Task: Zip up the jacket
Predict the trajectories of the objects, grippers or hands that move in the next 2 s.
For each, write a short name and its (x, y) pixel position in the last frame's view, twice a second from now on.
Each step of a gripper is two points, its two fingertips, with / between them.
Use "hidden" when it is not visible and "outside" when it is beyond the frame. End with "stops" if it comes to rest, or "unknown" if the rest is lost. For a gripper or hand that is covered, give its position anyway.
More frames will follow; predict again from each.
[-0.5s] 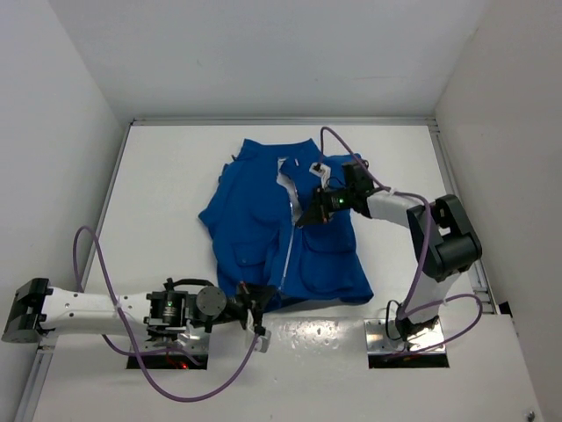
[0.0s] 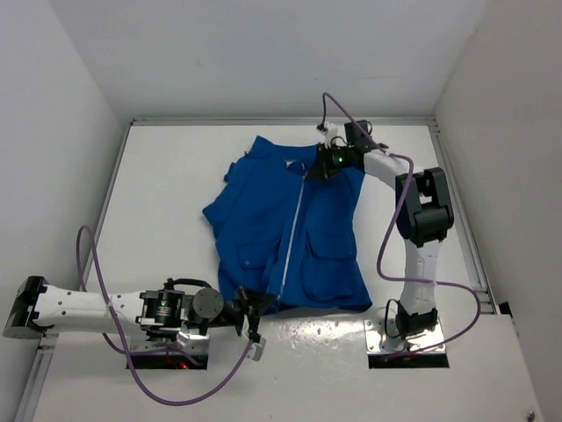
blue jacket: (289, 225) (295, 226) (301, 228) stops
robot's left gripper: (275, 299)/(275, 299) (273, 301)/(273, 301) (272, 285)/(269, 301) (263, 226)/(276, 261) (193, 183)/(224, 194)
robot's right gripper: (310, 176)/(310, 176) (323, 141)/(323, 141) (332, 139)/(347, 135) (347, 140)/(369, 129) (377, 229)/(400, 223)

